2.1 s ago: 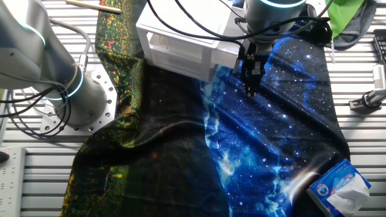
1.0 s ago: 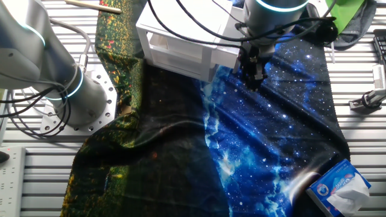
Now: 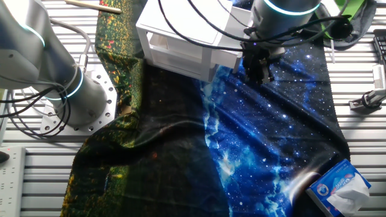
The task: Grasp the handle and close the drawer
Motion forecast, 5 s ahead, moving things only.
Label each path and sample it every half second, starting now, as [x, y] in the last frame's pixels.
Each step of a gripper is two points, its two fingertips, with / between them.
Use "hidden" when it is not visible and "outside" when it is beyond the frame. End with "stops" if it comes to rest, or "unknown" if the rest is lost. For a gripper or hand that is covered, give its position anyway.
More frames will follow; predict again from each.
gripper: [249, 79]/[249, 79] [264, 76]/[264, 76] [286, 67]/[286, 67] [298, 56]/[298, 56] [295, 54]/[295, 54] [289, 49]/[289, 51] [280, 49]/[280, 54] [272, 48]/[272, 53] [267, 43]/[266, 53] [263, 45]/[262, 56] [261, 44]/[260, 55]

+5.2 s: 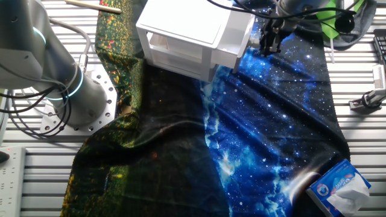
white plastic drawer with knob: [211, 36] [209, 36] [208, 36] [206, 36] [204, 35] stops
gripper: [260, 44]/[259, 55] [259, 47]/[258, 53] [258, 50]/[258, 50] [255, 50]/[255, 50] [253, 49]/[253, 49] [253, 48]/[252, 51] [254, 43]/[252, 55] [251, 45]/[249, 56] [251, 44]/[249, 56] stops

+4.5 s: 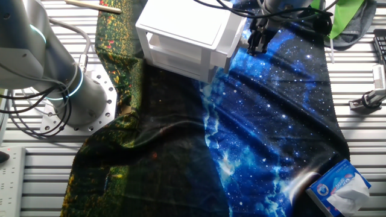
gripper: [250, 47]/[249, 53] [250, 47]/[249, 53] [250, 47]/[249, 53] [251, 44]/[248, 56] [260, 46]/[257, 63] [283, 50]/[280, 68] [283, 49]/[280, 67] [273, 46]/[270, 63] stops

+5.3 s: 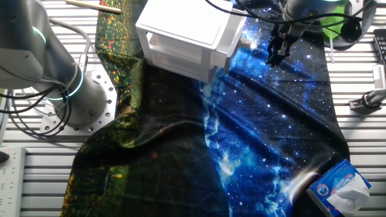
gripper: [270, 45]/[268, 63] [265, 44]/[262, 61] [257, 43]/[254, 60] [251, 47]/[249, 59] [250, 44]/[247, 56] [249, 44]/[246, 55] [248, 44]/[245, 56] [247, 44]/[245, 55] [246, 46]/[245, 53] [245, 44]/[244, 51] [241, 43]/[240, 50]

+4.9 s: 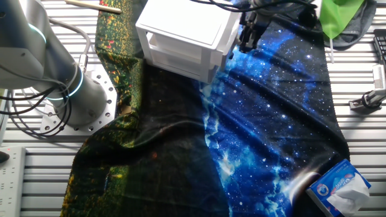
white plastic drawer with knob: [196, 34] [191, 33] [188, 31] stops
gripper: [242, 44]/[241, 50] [238, 43]/[237, 50] [235, 42]/[233, 49] [233, 41]/[231, 48] [232, 41]/[231, 48] [232, 41]/[231, 47] [232, 41]/[231, 47] [233, 38]/[230, 50] [240, 40]/[237, 57] [254, 41]/[253, 56] [261, 45]/[261, 47]

